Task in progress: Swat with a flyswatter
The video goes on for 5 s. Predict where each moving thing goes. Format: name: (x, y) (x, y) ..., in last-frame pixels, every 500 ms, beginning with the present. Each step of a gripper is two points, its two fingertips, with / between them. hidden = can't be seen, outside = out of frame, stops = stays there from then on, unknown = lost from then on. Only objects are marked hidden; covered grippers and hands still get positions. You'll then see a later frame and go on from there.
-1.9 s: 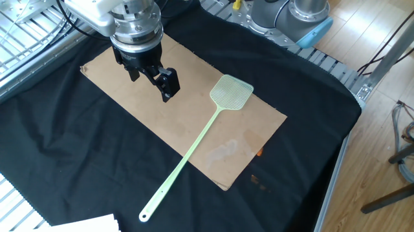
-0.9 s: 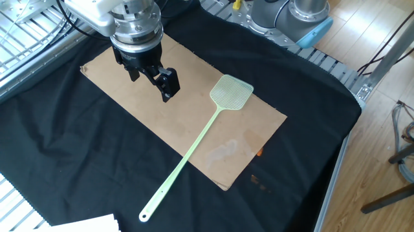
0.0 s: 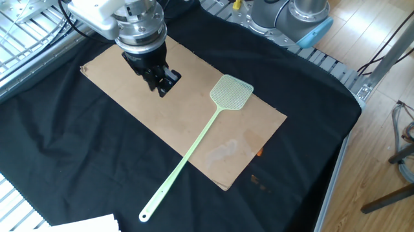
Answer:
gripper: (159, 89)/(159, 89) (162, 89)/(161, 88) (162, 90)/(162, 89) (163, 90)/(162, 89) (164, 93)/(156, 87) (165, 94)/(150, 83) (166, 91)/(153, 81) (167, 92)/(155, 83) (162, 91)/(162, 90) (162, 94)/(162, 93) (168, 97)/(168, 96)

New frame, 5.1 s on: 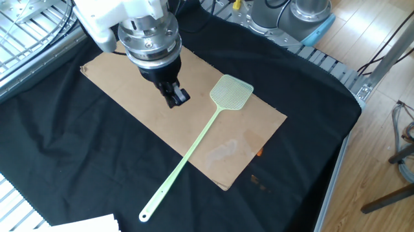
gripper: (174, 102)/(172, 100) (184, 103)/(174, 93) (182, 102)/(175, 96) (174, 90)/(172, 88) (173, 79)/(173, 78) (174, 75)/(173, 74) (175, 76)/(174, 75) (175, 76)/(174, 76) (178, 82)/(172, 76) (182, 87)/(164, 74) (185, 79)/(162, 68)

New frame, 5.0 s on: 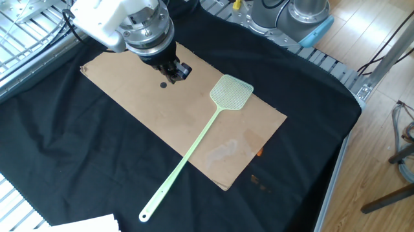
white paper sheets: (85, 226) (85, 226) (81, 226) (66, 224) (57, 223) (45, 223) (41, 222) (42, 220) stops
gripper: (185, 83)/(161, 69) (185, 77)/(164, 67) (183, 77)/(163, 66) (180, 76)/(161, 66) (178, 74)/(160, 65) (177, 74)/(160, 64) (176, 73)/(160, 65) (176, 74)/(161, 65) (175, 73)/(162, 66) (176, 77)/(174, 75) (176, 97)/(160, 89)

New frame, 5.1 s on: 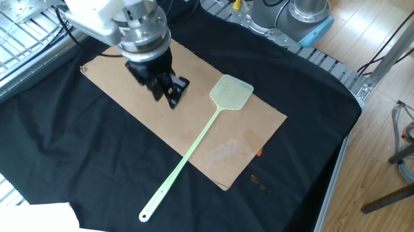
gripper: (177, 104)/(157, 94) (176, 122)/(153, 113) (175, 122)/(155, 114) (176, 127)/(154, 116) (184, 140)/(164, 129) (188, 143)/(172, 132) (186, 142)/(172, 133) (188, 142)/(175, 133) (189, 139)/(174, 128) (196, 134)/(176, 122) (199, 136)/(179, 125)

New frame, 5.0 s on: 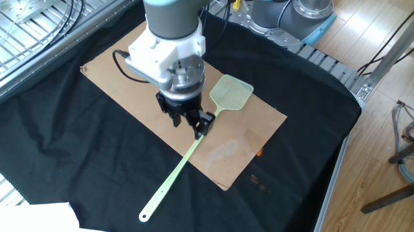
light green flyswatter: (194, 146) (194, 146) (194, 146) (194, 146) (194, 146) (194, 146) (194, 146) (195, 145) (194, 139) (189, 130) (169, 124)
gripper: (199, 136)/(179, 124) (192, 150)/(173, 138) (188, 159)/(170, 148) (193, 156)/(176, 145) (194, 161)/(179, 151) (192, 165)/(179, 155) (189, 167)/(178, 159) (184, 164)/(181, 162) (180, 158)/(180, 158) (178, 147)/(177, 146) (161, 141)/(161, 141)

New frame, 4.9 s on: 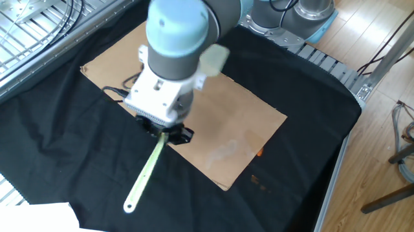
light green flyswatter: (173, 121) (153, 135) (149, 142) (144, 139) (141, 126) (145, 113) (152, 109) (153, 110) (147, 122) (139, 136) (131, 155)
gripper: (165, 140)/(164, 140) (152, 148)/(152, 148) (148, 160)/(148, 160) (144, 158)/(143, 158) (141, 151)/(140, 151) (142, 131)/(142, 131) (146, 127)/(146, 127) (147, 126)/(147, 125) (141, 142)/(140, 142) (136, 150)/(135, 150) (129, 171)/(129, 171)

